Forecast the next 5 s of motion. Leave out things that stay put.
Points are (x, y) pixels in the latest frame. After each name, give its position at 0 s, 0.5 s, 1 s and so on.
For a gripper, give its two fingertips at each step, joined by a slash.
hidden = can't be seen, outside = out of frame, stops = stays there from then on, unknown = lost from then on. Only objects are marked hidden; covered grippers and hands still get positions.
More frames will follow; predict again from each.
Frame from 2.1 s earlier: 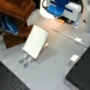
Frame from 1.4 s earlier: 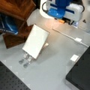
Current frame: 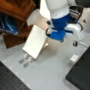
gripper: (63, 42)/(75, 45) (65, 49)/(75, 52) (68, 55)/(77, 56) (71, 59)/(80, 59) (73, 59)/(83, 58) (73, 59)/(82, 57) (72, 60)/(80, 58) (72, 60)/(80, 57) (73, 60)/(79, 58) (76, 60)/(77, 59) (76, 59)/(76, 59)

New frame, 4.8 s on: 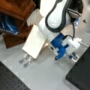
black jewelry box lid: (82, 72) (82, 71) (83, 70) (82, 72) stops
gripper: (76, 60)/(77, 59) (76, 57)/(77, 57) (78, 54)/(79, 54) (80, 50)/(80, 50) (85, 51)/(85, 51) (85, 50)/(86, 50) (79, 51)/(88, 48) (72, 53)/(82, 50) (67, 55)/(77, 53) (67, 57)/(77, 55) (68, 59)/(77, 56)

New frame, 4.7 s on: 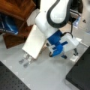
black jewelry box lid: (82, 72) (82, 72) (82, 72) (82, 72) (82, 72) (82, 72) (82, 71) (82, 71) (83, 70) (83, 70) (85, 71)
gripper: (68, 58)/(77, 55) (68, 59)/(77, 56) (71, 60)/(80, 56) (73, 62)/(82, 58) (74, 61)/(82, 57) (74, 60)/(80, 57) (76, 59)/(77, 58) (77, 58)/(78, 57) (79, 56)/(80, 55) (81, 54)/(82, 54) (86, 51)/(87, 50)

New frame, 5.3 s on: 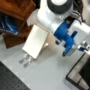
black jewelry box lid: (86, 72) (88, 75) (88, 77) hidden hidden hidden hidden hidden hidden hidden hidden
gripper: (88, 51)/(88, 50) outside outside outside outside outside outside outside outside outside outside

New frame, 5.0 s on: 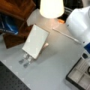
gripper: outside outside outside outside outside outside (88, 48)/outside (87, 39)/outside (85, 33)/outside (84, 32)/outside (84, 31)/outside

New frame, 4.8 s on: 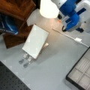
gripper: (84, 31)/outside (83, 30)/outside (79, 29)/outside (76, 29)/(88, 25) (75, 29)/(87, 26) (73, 27)/(85, 26) (75, 25)/(87, 25) (79, 23)/outside (80, 22)/outside (80, 23)/outside (80, 23)/outside

